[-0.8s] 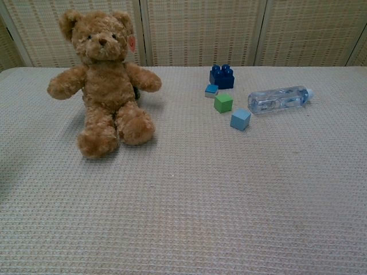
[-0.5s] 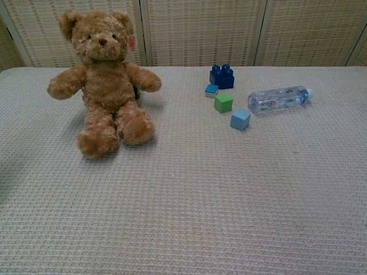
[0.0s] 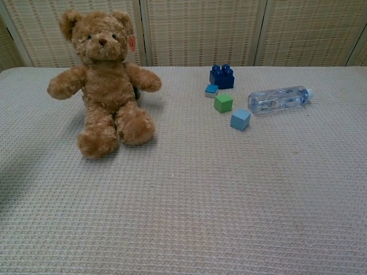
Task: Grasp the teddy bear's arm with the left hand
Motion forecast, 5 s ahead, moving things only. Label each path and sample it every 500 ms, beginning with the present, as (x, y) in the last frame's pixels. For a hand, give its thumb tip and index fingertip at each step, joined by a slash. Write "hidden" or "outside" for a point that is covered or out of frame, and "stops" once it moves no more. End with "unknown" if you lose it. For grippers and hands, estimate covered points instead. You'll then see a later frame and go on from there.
brown teddy bear: (106, 85) (106, 85) (106, 85) (107, 85) (110, 85) (115, 85) (118, 84) stops
left robot hand: outside (44, 111)/(40, 64) (67, 100)/(57, 59) (84, 97)/(71, 61) (91, 103)/(79, 70) (96, 95)/(80, 62) (100, 95)/(81, 62) (102, 102)/(84, 70) (96, 92)/(79, 60) (94, 94)/(81, 66) (95, 97)/(82, 70)

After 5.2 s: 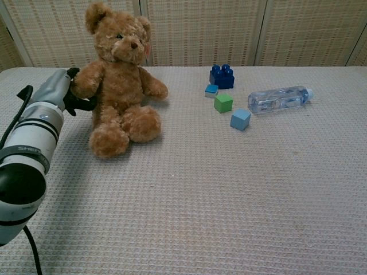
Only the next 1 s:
left robot hand: (95, 97)/(81, 72) (94, 91)/(83, 64) (94, 85)/(85, 58)

